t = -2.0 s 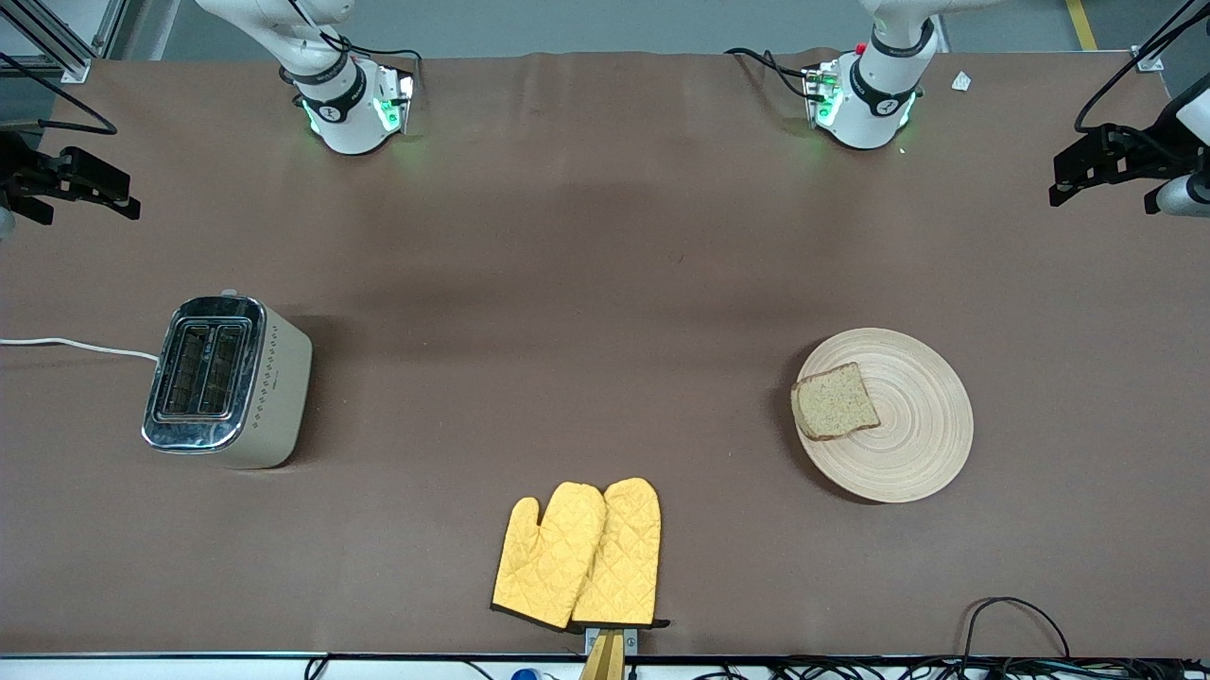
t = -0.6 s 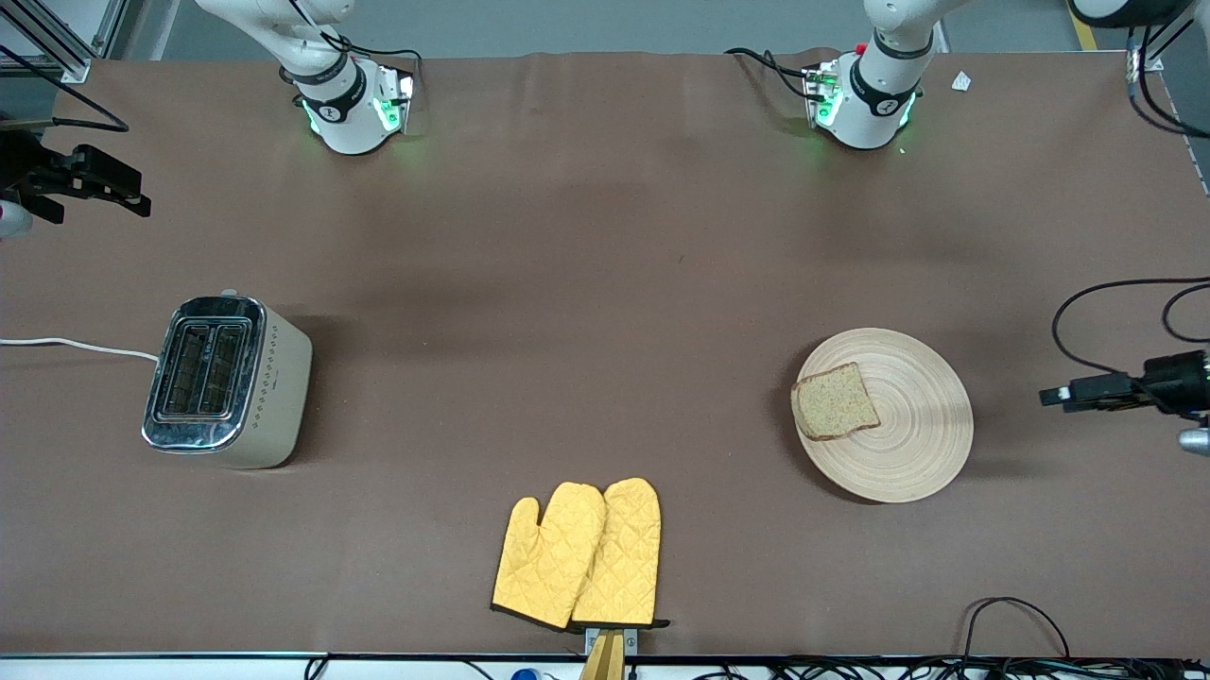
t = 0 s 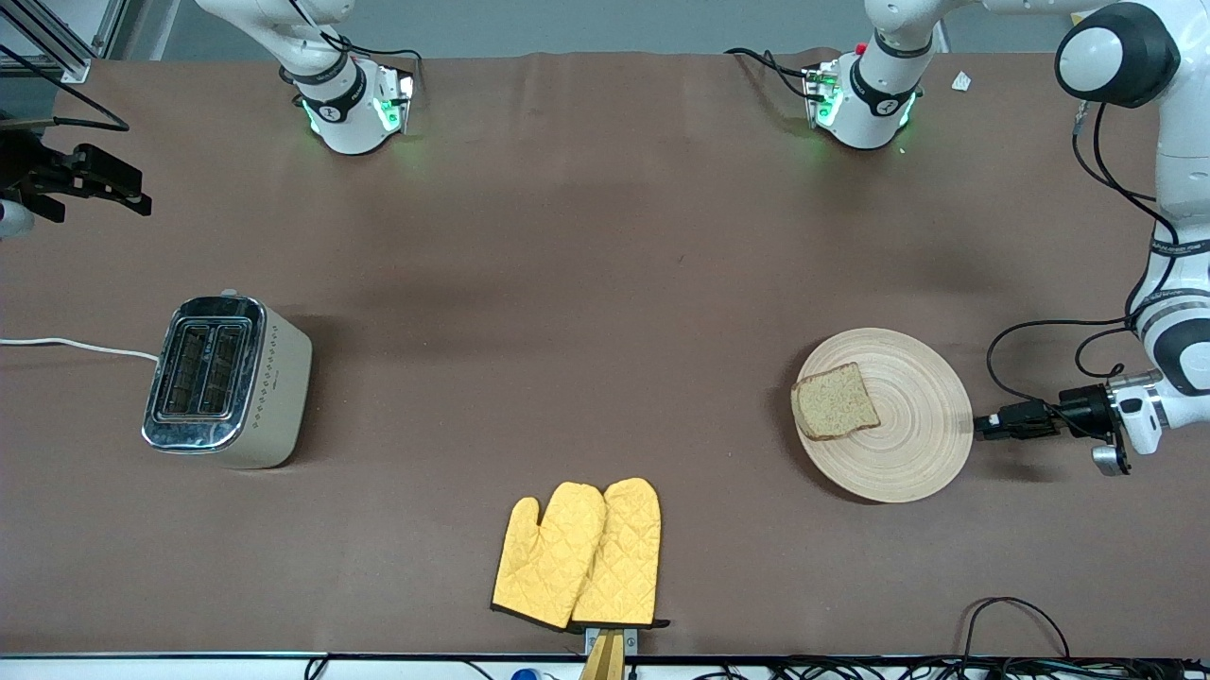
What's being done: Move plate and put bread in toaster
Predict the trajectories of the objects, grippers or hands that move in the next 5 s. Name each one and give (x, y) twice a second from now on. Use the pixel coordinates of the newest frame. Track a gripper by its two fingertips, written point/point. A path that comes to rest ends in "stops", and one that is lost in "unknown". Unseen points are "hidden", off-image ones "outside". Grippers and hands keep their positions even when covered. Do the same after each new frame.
round wooden plate: (883, 416) (883, 415) (868, 409) (782, 404) (674, 400) (604, 387) (566, 379) stops
slice of bread: (836, 402) (835, 402) (817, 399) (733, 385) (626, 380) (557, 367) (522, 363) stops
robot's left gripper: (977, 426)/(987, 434) (953, 430)/(957, 434) (942, 426)/(943, 428) (859, 430)/(860, 433) (729, 432)/(730, 435) (654, 411)/(655, 413) (628, 403)/(630, 405) (625, 400)/(628, 402) (637, 418)/(657, 424) (730, 454)/(767, 455) (875, 382)/(941, 381)
robot's right gripper: (66, 214)/(146, 208) (66, 214)/(146, 208) (91, 208)/(170, 199) (247, 273)/(311, 259) (332, 340)/(388, 338) (391, 366)/(439, 373) (413, 377)/(456, 386) (440, 363)/(484, 370) (451, 355)/(494, 361) (472, 358)/(482, 359) (477, 357)/(479, 357)

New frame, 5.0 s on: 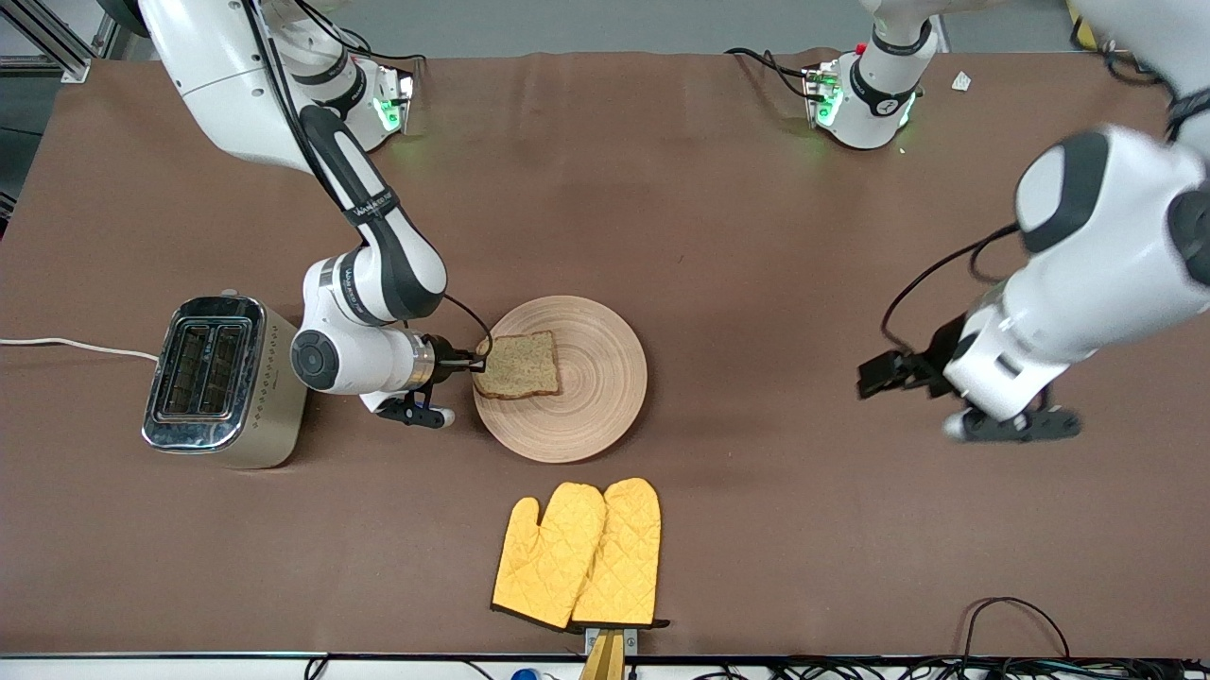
slice of bread: (516, 365) (478, 351) (357, 346) (258, 351) (201, 361) (197, 361) (198, 365) (202, 366) hidden hidden hidden
robot's left gripper: (865, 389)/(930, 388) (973, 320)/(1054, 312) (968, 308)/(1050, 300) (966, 301)/(1048, 294) (973, 295)/(1054, 286) (969, 293)/(1051, 286) (971, 294)/(1052, 286) (972, 294)/(1054, 286) (980, 292)/(1061, 283) stops
robot's right gripper: (477, 358)/(479, 358) (438, 344)/(440, 344) (325, 332)/(328, 332) (197, 318)/(201, 319) (132, 341)/(136, 341) (128, 335)/(131, 336) (140, 321)/(143, 322) (147, 318)/(150, 320) (162, 331)/(164, 333) (164, 340)/(178, 347) (162, 333)/(225, 363)

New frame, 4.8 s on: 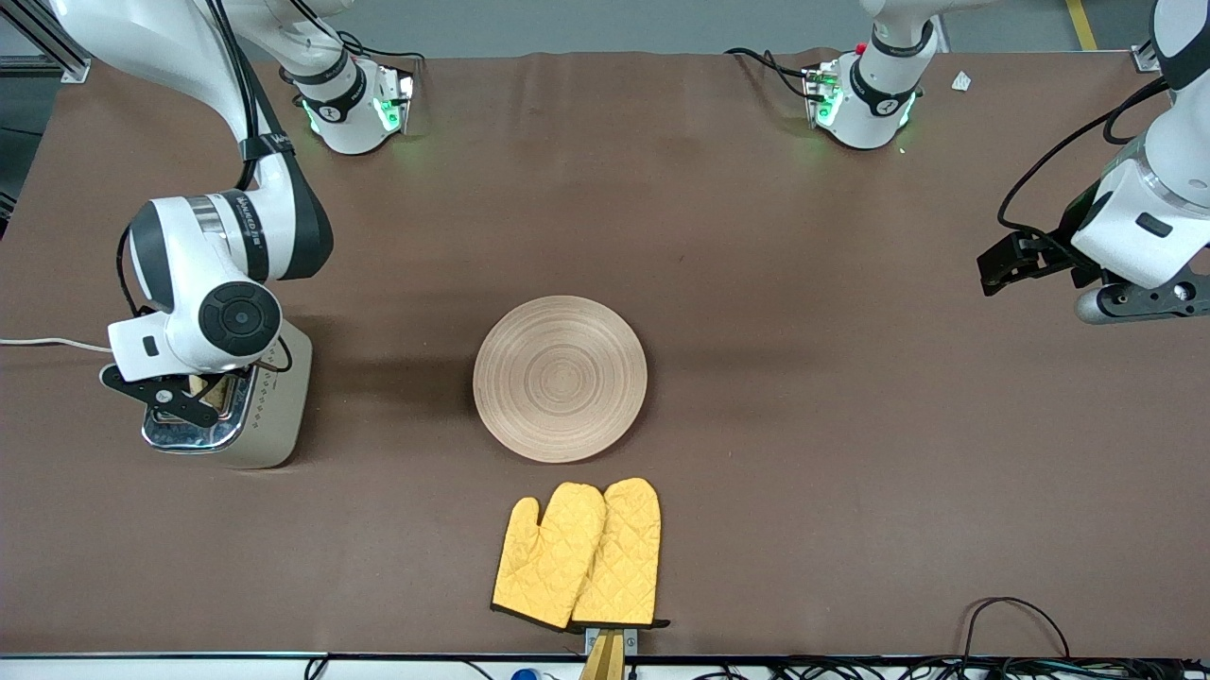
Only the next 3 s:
robot's left gripper: (988, 288)/(1070, 281) (988, 288)/(1070, 281) (989, 287)/(1071, 281) (992, 280)/(1076, 277) (985, 260)/(1069, 260) (1004, 217)/(1087, 219) (1005, 218)/(1089, 220)
robot's right gripper: (159, 339)/(200, 360) (149, 331)/(218, 358) (89, 287)/(165, 306) (52, 205)/(132, 216) (72, 211)/(147, 220) stops

